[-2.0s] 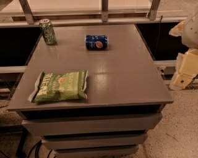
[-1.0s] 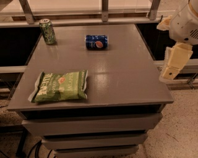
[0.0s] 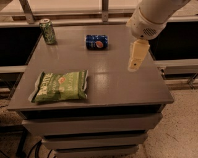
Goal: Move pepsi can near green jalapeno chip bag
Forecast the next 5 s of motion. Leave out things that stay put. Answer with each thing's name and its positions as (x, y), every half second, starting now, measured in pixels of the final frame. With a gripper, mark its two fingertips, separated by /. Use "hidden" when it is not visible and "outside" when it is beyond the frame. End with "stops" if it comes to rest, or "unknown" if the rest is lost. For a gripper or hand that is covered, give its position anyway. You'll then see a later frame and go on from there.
blue pepsi can: (97, 42) (97, 42) (97, 42) (97, 42) (97, 42) (97, 42) (97, 42) (97, 42) (96, 43) (92, 47) (91, 47)
robot gripper: (132, 70)/(127, 25) (124, 68)/(120, 25) (124, 67)/(122, 25) (118, 61)/(117, 21) (112, 56)/(112, 20) (106, 54)/(107, 21) (102, 55)/(103, 24) (99, 57)/(99, 29) (96, 58)/(94, 34) (94, 55)/(93, 40) (94, 54)/(93, 41)

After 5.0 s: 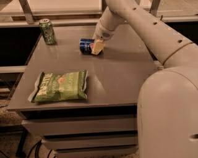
blue pepsi can: (91, 47) (91, 43) (90, 39) (86, 37) (82, 38) (80, 41) (80, 47) (85, 53) (91, 59) (94, 64) (94, 69)
robot gripper: (94, 54)/(93, 41) (95, 51)/(93, 37) (94, 47)/(91, 32) (91, 46)/(86, 29) (88, 47)/(82, 30) (86, 50)/(80, 33) (86, 56)/(79, 39) (92, 61)/(84, 44) (97, 67)/(89, 50) (100, 73)/(93, 56) (100, 77)/(93, 60)

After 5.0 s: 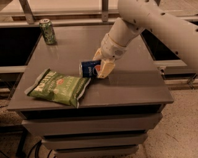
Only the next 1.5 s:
blue pepsi can: (94, 69) (94, 70) (94, 72) (94, 73)
robot gripper: (100, 77)/(93, 60) (103, 81)/(92, 59) (106, 86)/(91, 57) (107, 89)/(90, 56)

